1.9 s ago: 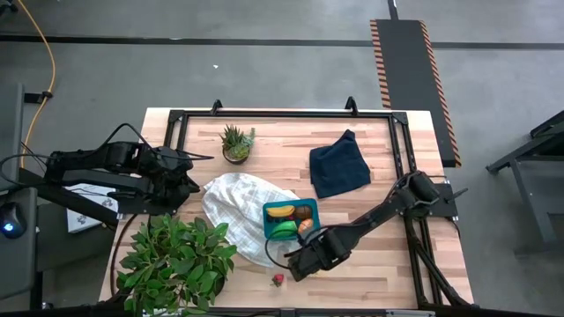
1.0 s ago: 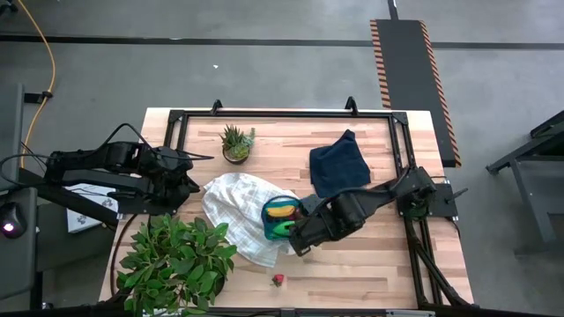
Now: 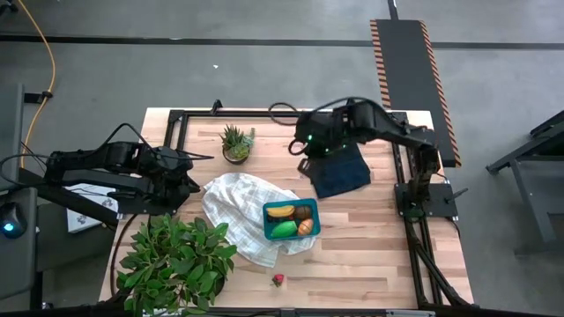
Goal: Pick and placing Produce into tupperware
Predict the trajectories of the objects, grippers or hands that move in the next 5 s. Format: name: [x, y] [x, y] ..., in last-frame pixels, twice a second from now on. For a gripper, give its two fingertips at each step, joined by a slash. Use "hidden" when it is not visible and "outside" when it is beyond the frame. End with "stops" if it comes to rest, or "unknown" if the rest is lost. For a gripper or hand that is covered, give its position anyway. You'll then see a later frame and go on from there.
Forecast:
robot's right gripper: [307, 156]/[307, 155] [308, 174]/[307, 172] [298, 200]/[297, 199] [285, 214]/[285, 213] [290, 219]/[290, 218] [288, 221]/[288, 219] [289, 222]/[287, 217] [286, 209]/[285, 203] [290, 230]/[290, 223] [281, 269]/[282, 262] [279, 286]/[280, 279]

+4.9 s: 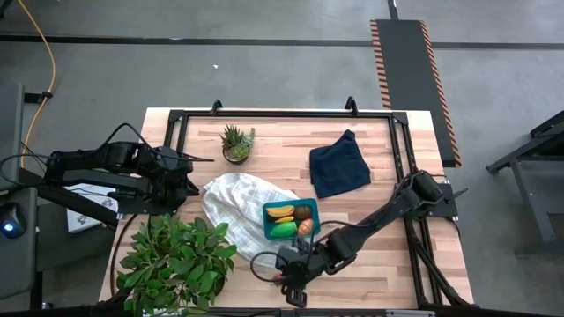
robot's right gripper: [280, 282]/[281, 276] [279, 286]/[279, 279] [277, 279]/[276, 272] [276, 289]/[276, 282] [280, 292]/[278, 285] [273, 290]/[272, 284] [273, 292]/[271, 286] [273, 291]/[272, 285] stops

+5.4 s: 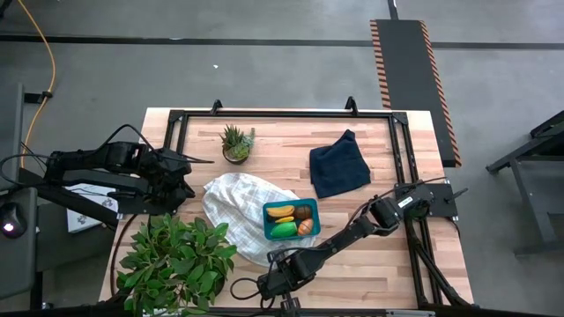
red strawberry: hidden hidden hidden hidden hidden hidden hidden [370, 168] [356, 176] [342, 184] [332, 192]
robot's right gripper: [276, 287]/[276, 287] [275, 287]/[275, 287] [275, 278]/[275, 278] [283, 272]/[283, 272] [290, 249]/[290, 249] [307, 221]/[307, 221] [343, 175]/[343, 175] [365, 161]/[365, 161] [361, 179]/[361, 179] [342, 187]/[342, 187] [324, 183]/[324, 183]

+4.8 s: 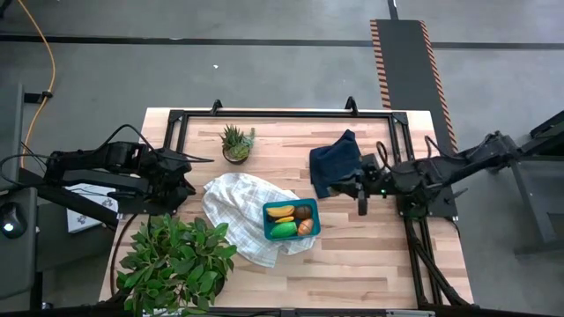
red strawberry: [334, 189] [330, 195] [325, 203] [314, 208] [303, 212] [293, 216] stops
robot's left gripper: [195, 192]/[195, 194] [196, 191]/[196, 193] [199, 188]/[200, 190] [199, 188]/[200, 190] [199, 188]/[200, 190] [211, 184]/[211, 186] [219, 185]/[218, 188] [224, 189]/[223, 191] stops
robot's right gripper: [330, 183]/[330, 183] [323, 188]/[323, 188] [319, 202]/[319, 202] [305, 211]/[305, 211] [294, 214]/[294, 214] stops

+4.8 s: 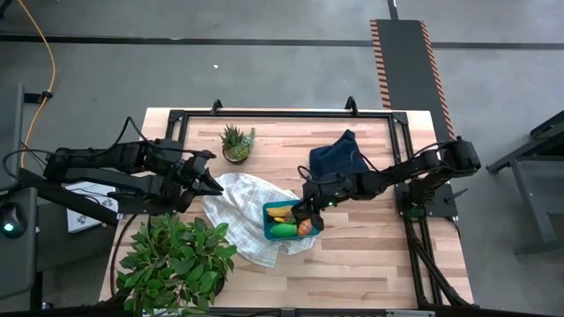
robot's left gripper: [223, 191]/[222, 194] [219, 199]/[217, 202] [206, 186]/[204, 189] [198, 182]/[196, 185] stops
robot's right gripper: [290, 211]/[290, 211] [299, 211]/[299, 211] [345, 183]/[345, 183] [361, 178]/[361, 178] [368, 181]/[368, 181] [352, 194]/[352, 194] [352, 201]/[352, 201] [353, 200]/[353, 200] [362, 198]/[362, 198] [359, 203]/[359, 203] [357, 202]/[357, 202]

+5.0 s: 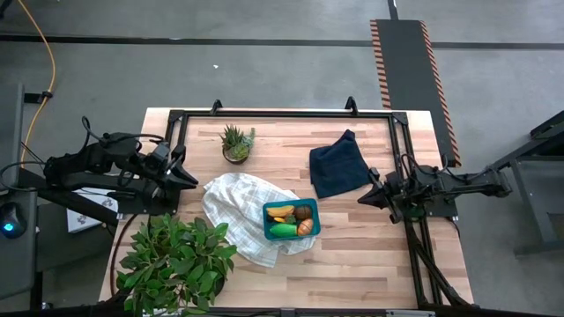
robot's left gripper: [198, 184]/[196, 187] [198, 183]/[196, 186] [197, 180]/[196, 182] [184, 160]/[183, 164] [201, 177]/[199, 180] [209, 183]/[208, 186] [219, 191]/[218, 193] stops

